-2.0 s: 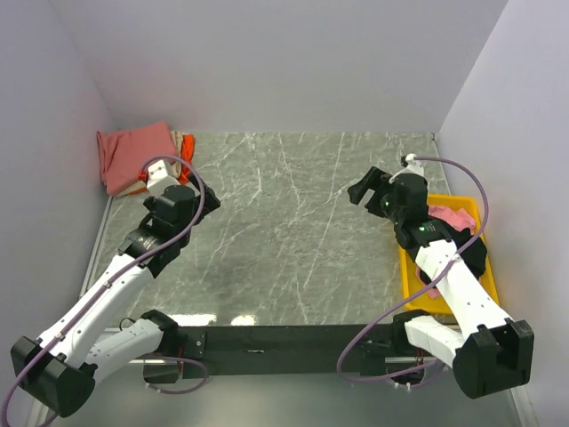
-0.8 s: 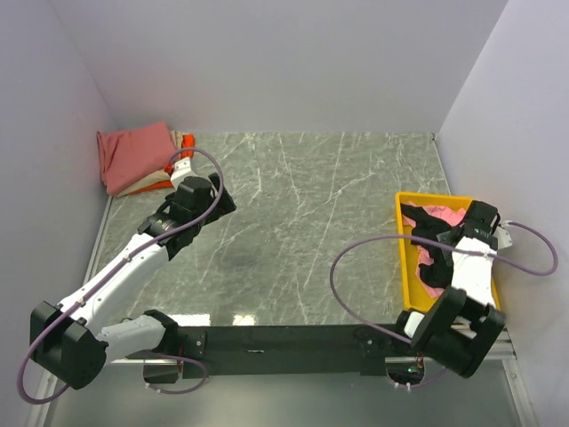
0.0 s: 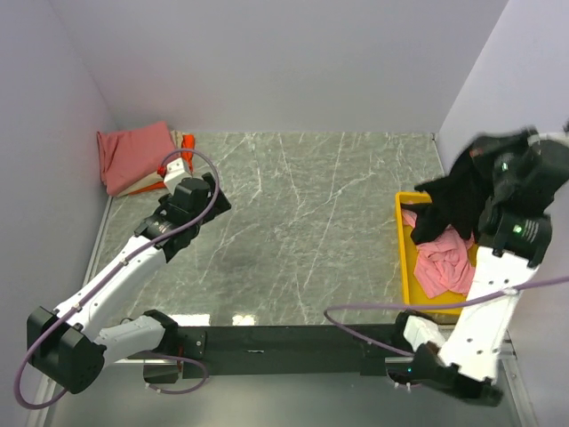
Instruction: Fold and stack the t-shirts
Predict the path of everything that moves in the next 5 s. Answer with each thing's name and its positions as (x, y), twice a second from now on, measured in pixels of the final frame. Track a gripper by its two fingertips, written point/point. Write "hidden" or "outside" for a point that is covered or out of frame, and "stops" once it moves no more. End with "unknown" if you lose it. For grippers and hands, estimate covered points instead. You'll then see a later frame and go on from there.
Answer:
black t-shirt: (458, 191) (317, 156) (275, 193) (296, 228) (296, 228) (293, 209) (283, 177) (283, 170) (275, 124) (272, 184) (275, 235)
robot's left gripper: (195, 211)/(223, 197) (169, 226)/(192, 203) (165, 238)/(186, 212) (207, 222)/(228, 204) (237, 193)/(237, 193) (220, 154)/(220, 154) (160, 126)/(160, 126) (178, 87)/(178, 87) (164, 94)/(164, 94) (132, 115)/(132, 115) (165, 186)/(185, 167)
robot's right gripper: (479, 135)/(479, 135) (301, 80)/(301, 80) (345, 169)/(345, 169) (350, 221)/(350, 221) (348, 222)/(348, 222) (363, 183)/(363, 183) (421, 153)/(421, 153) (386, 107)/(386, 107) (391, 117)/(391, 117) (398, 152)/(398, 152) (337, 192)/(357, 197)

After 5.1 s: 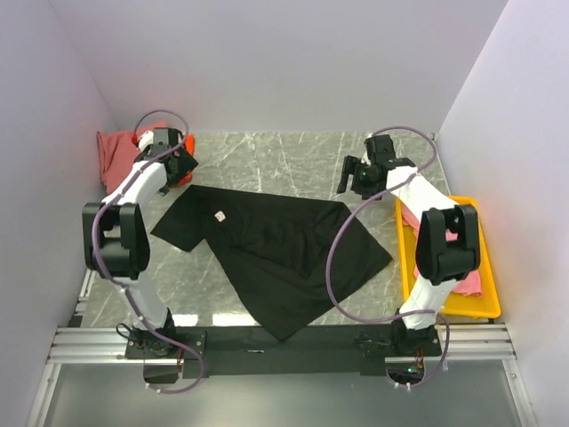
black t-shirt: (276, 249) (276, 249) (276, 249) (276, 249) (278, 250) (276, 253) (267, 254) (267, 254) (266, 254) (265, 234) (265, 180)
robot's left gripper: (169, 188)/(191, 169) (271, 217)/(300, 215) (297, 265)/(315, 269) (294, 269)/(305, 271) (298, 263)/(298, 263) (221, 210)/(221, 210) (194, 221)/(194, 221) (196, 224)/(196, 224) (196, 223)/(196, 223) (192, 206)/(192, 206) (126, 127)/(126, 127)
robot's right gripper: (339, 191)/(361, 197) (363, 197)/(388, 209) (368, 210)/(391, 223) (370, 210)/(393, 223) (370, 212)/(393, 225) (360, 230)/(383, 241) (352, 250)/(375, 260) (337, 249)/(356, 256) (348, 248)/(349, 248) (352, 217)/(352, 217) (405, 142)/(405, 142)

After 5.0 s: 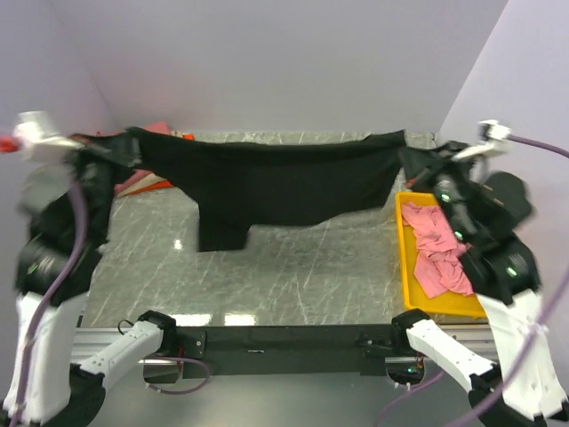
black t-shirt: (267, 180) (251, 188) (268, 177) (279, 127) (285, 158) (286, 201) (286, 209) (287, 211) (289, 208) (288, 202) (290, 199)
robot's left gripper: (133, 129)/(133, 129) (64, 93)/(64, 93) (165, 53)/(165, 53) (157, 28)/(157, 28) (195, 188)/(195, 188) (204, 251)/(204, 251) (195, 263)/(195, 263) (200, 264)/(200, 264) (214, 220)/(214, 220) (225, 193)/(225, 193) (228, 180)/(228, 180)
robot's right gripper: (400, 144)/(400, 144) (453, 132)/(453, 132) (401, 92)/(401, 92) (411, 65)/(411, 65) (375, 193)/(375, 193) (366, 247)/(366, 247) (373, 262)/(373, 262) (372, 279)/(372, 279) (373, 253)/(373, 253) (374, 236)/(374, 236) (375, 228)/(375, 228)

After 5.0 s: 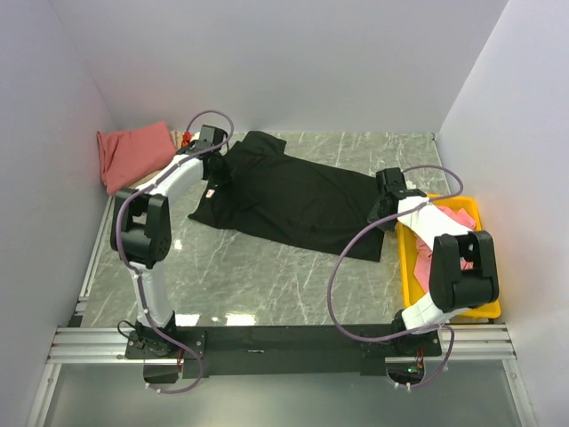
black t-shirt: (290, 199) (290, 199) (290, 199) (291, 199) (295, 198) (281, 207) (273, 231) (271, 238) stops
robot's left gripper: (228, 180)/(228, 180) (219, 187)/(242, 172) (235, 203)/(258, 189) (242, 199)/(264, 185) (238, 194)/(260, 181) (210, 220)/(231, 203) (197, 266)/(219, 245) (210, 259)/(231, 243) (212, 259)/(222, 252) (218, 253)/(218, 253) (223, 237)/(224, 236)
robot's right gripper: (375, 228)/(375, 228) (351, 209)/(372, 216) (340, 229)/(361, 236) (343, 233)/(363, 240) (344, 233)/(364, 240) (341, 238)/(361, 246) (343, 269)/(364, 278) (340, 253)/(361, 260) stops

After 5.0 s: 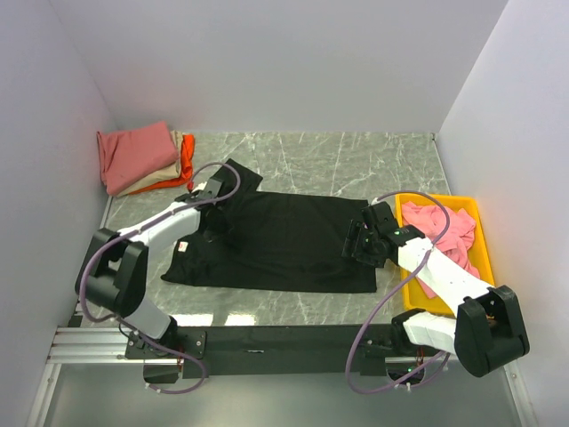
robot's left gripper: (223, 237)/(223, 237) (218, 235)/(245, 225) (217, 193)/(243, 180) (219, 149)/(242, 140) (223, 161)/(239, 158) (230, 165)/(233, 164) (229, 168)/(229, 168) (228, 166)/(228, 166) (230, 164)/(230, 164) (227, 166)/(227, 166) (218, 180)/(218, 180)
robot's right gripper: (342, 256)/(363, 262) (341, 254)/(362, 260) (340, 226)/(361, 233) (352, 192)/(372, 202) (357, 196)/(377, 206) (357, 196)/(377, 206) (354, 191)/(372, 199) (355, 201)/(370, 208) (361, 204)/(361, 204) stops

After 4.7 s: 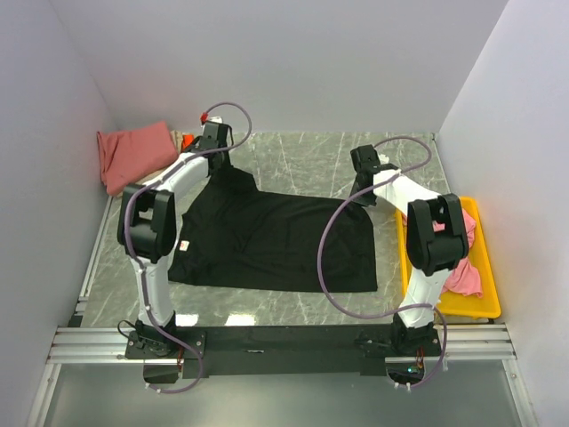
black t-shirt: (271, 238) (271, 244) (271, 249) (270, 252) stops
robot's left gripper: (223, 168)/(223, 168) (214, 195)/(214, 195) (201, 217)/(201, 217) (199, 233)/(199, 233) (186, 259)/(210, 239) (214, 228)/(238, 215) (211, 237)/(235, 224) (208, 234)/(233, 220) (228, 235)/(254, 225) (242, 258)/(269, 253) (230, 246)/(259, 239)
robot's right gripper: (360, 204)/(360, 204) (362, 210)/(362, 210) (365, 216)/(365, 216) (365, 233)/(365, 233) (356, 240)/(378, 247) (331, 226)/(353, 232) (353, 243)/(376, 251) (346, 235)/(369, 242) (338, 236)/(361, 243) stops

